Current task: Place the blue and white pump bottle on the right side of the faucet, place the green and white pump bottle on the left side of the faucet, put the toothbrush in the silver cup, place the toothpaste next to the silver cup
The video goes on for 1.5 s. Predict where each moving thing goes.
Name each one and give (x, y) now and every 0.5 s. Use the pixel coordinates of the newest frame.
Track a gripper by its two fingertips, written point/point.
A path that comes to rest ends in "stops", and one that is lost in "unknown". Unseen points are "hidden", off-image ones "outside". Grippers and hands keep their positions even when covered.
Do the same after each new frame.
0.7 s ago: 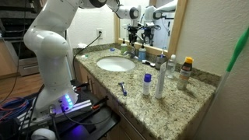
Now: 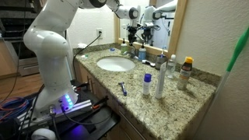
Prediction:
gripper: (131, 46)/(130, 46) (129, 49)/(127, 48) (128, 51)/(127, 51) (128, 44)/(125, 44)

